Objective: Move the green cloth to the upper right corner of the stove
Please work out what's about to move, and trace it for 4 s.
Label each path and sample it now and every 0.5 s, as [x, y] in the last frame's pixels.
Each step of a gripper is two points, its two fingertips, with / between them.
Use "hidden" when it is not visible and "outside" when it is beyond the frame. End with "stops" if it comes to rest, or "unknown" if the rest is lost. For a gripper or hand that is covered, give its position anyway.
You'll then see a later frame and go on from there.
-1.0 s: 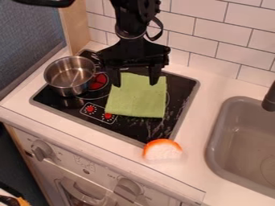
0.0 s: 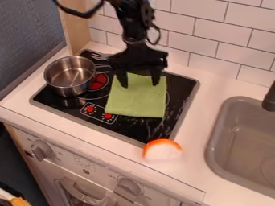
green cloth: [137, 95] [137, 95] [137, 95] [160, 91] [178, 89] [192, 91] [194, 94] [194, 96] [194, 98]
black robot gripper: [125, 87]/[156, 85] [128, 91]/[158, 90] [132, 95]/[161, 95] [154, 90]/[183, 92] [173, 87]/[202, 91] [186, 89]/[216, 94] [187, 86]/[219, 91] [185, 83]/[219, 87] [183, 81]/[219, 84]

